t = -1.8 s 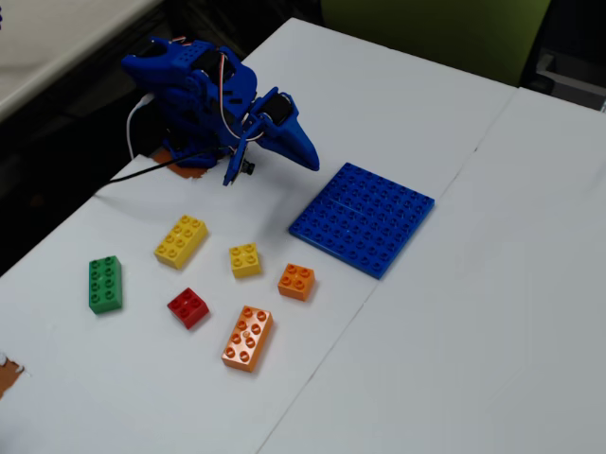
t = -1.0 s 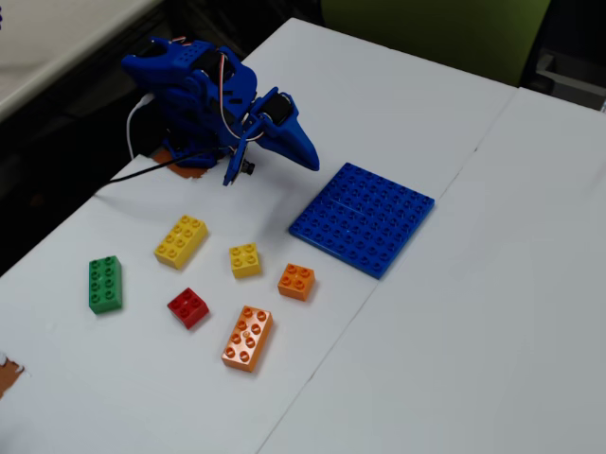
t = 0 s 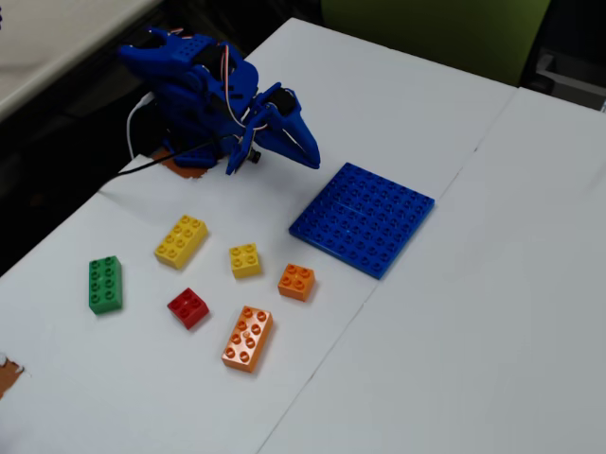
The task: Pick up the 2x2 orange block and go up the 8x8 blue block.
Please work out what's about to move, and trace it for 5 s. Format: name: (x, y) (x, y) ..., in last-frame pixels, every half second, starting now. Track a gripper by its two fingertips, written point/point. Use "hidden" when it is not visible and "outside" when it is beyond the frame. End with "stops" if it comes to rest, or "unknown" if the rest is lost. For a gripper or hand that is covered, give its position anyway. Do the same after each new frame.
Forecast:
small orange 2x2 block: (296, 282) (296, 282) (296, 282) (296, 282) (296, 282) (296, 282) (296, 282) (296, 282) (296, 284) (296, 286) (288, 236)
blue robot gripper: (319, 166)/(315, 168) (310, 191)/(310, 191) (302, 216)/(304, 213) (294, 240)/(300, 232) (293, 259)/(303, 240) (290, 276)/(304, 249) (286, 292)/(303, 258) (288, 300)/(305, 267) (288, 300)/(303, 271) (289, 300)/(302, 275) (277, 249)/(295, 225)

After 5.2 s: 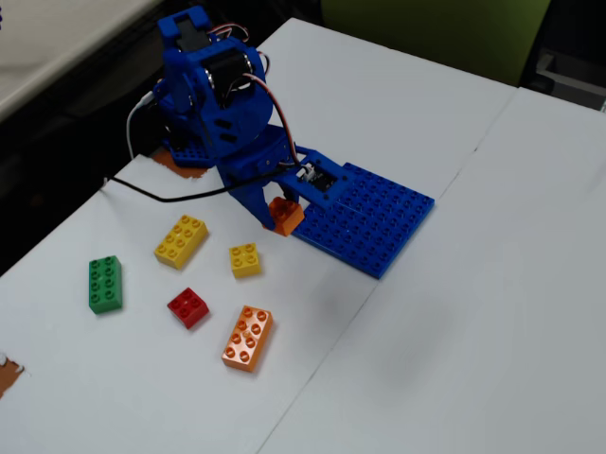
small orange 2x2 block: (284, 216) (317, 176) (345, 154) (357, 158) (358, 172) (357, 178) (359, 182) stops
blue robot gripper: (272, 229)/(292, 204) (304, 188)/(325, 164) (333, 167)/(352, 141) (346, 171)/(364, 147) (349, 185)/(366, 161) (347, 191)/(364, 166) (350, 194)/(367, 170) stops

